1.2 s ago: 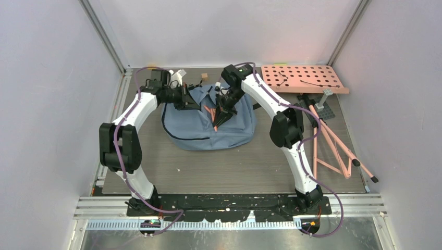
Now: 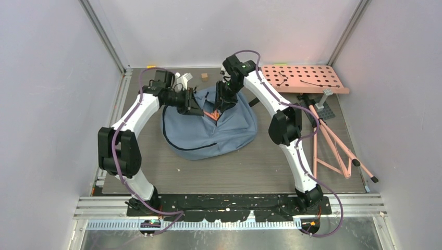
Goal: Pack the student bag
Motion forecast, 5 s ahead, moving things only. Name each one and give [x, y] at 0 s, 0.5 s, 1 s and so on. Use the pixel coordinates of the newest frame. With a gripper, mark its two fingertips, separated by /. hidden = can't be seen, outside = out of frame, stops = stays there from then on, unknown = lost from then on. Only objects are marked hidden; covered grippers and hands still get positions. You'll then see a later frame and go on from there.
robot's left gripper: [202, 114]/[204, 113] [193, 97]/[203, 94] [182, 93]/[193, 86] [181, 98]/[190, 92] [182, 100]/[191, 93] [182, 100]/[191, 94] [183, 101]/[191, 94] [186, 102]/[194, 95] [193, 99]/[200, 93] [197, 99]/[203, 96] [202, 98]/[202, 98]
robot's right gripper: [215, 110]/[221, 111] [208, 82]/[215, 84] [204, 79]/[210, 82] [203, 88]/[209, 91] [201, 95]/[206, 97] [201, 97]/[204, 98] [197, 97]/[198, 97] [198, 95]/[198, 95] [202, 100]/[202, 100] [203, 101]/[203, 101] [206, 104]/[207, 104]

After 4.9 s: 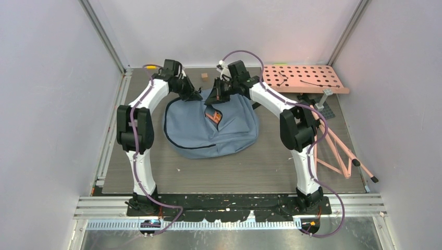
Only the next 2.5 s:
robot's left gripper: [202, 99]/[202, 98] [202, 98]/[203, 98] [202, 94]/[202, 94] [201, 92]/[201, 92] [192, 92]/[199, 84] [166, 86]/[181, 77]
robot's right gripper: [206, 104]/[206, 104] [213, 111]/[213, 111] [217, 119]/[217, 119] [220, 128]/[220, 128] [216, 133]/[224, 130] [247, 102]/[262, 102]

